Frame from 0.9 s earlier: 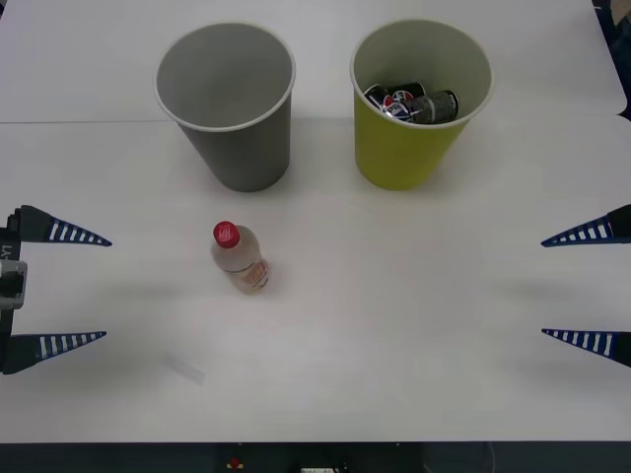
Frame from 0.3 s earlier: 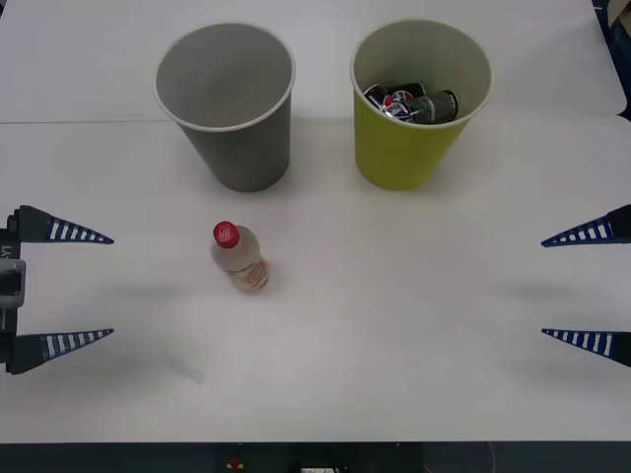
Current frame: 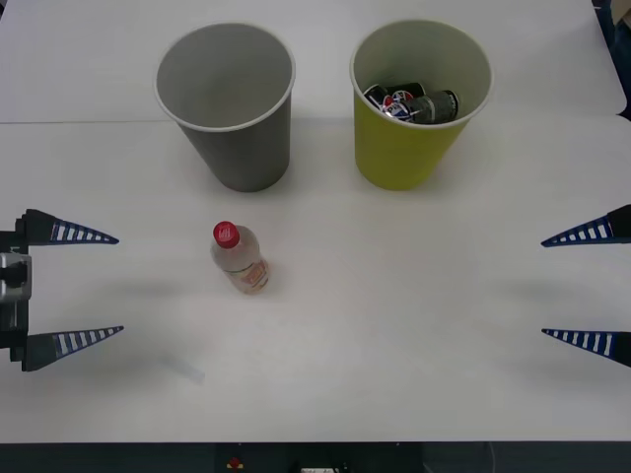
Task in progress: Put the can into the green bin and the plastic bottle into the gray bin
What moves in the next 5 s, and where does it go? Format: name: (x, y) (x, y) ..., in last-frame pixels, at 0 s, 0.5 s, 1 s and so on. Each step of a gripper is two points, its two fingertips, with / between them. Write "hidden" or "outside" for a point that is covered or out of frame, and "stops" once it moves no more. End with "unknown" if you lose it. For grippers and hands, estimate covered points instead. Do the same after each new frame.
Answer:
clear plastic bottle with red cap: (240, 259) (240, 259) (240, 259) (240, 259) (239, 258) (238, 257) (237, 256) (232, 255) (220, 244) (199, 204) (178, 158)
left gripper: (119, 241)/(124, 327) (137, 236)/(146, 316) (157, 236)/(170, 308) (189, 233)/(206, 299) (212, 237)/(227, 291) (232, 242)/(244, 284) (250, 248)/(258, 277) (246, 252)/(251, 277) (235, 241)/(240, 269) (219, 202)/(223, 230) (201, 157)/(205, 186)

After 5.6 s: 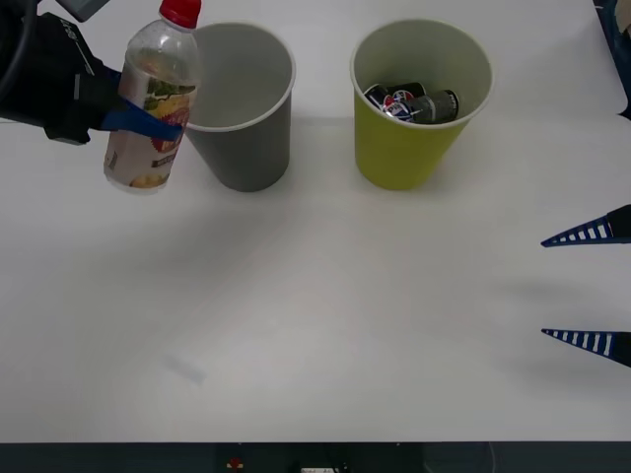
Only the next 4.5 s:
clear plastic bottle with red cap: (153, 102) (156, 40) (190, 25) (206, 35) (214, 103) (231, 129) stops
left gripper: (180, 102)/(182, 133) (184, 39)/(183, 65) (214, 25)/(214, 45) (230, 27)/(232, 48) (228, 10)/(247, 65) (187, 27)/(213, 90) (159, 68)/(171, 143) (142, 119)/(144, 202) (135, 169)/(132, 255) (127, 218)/(120, 309)

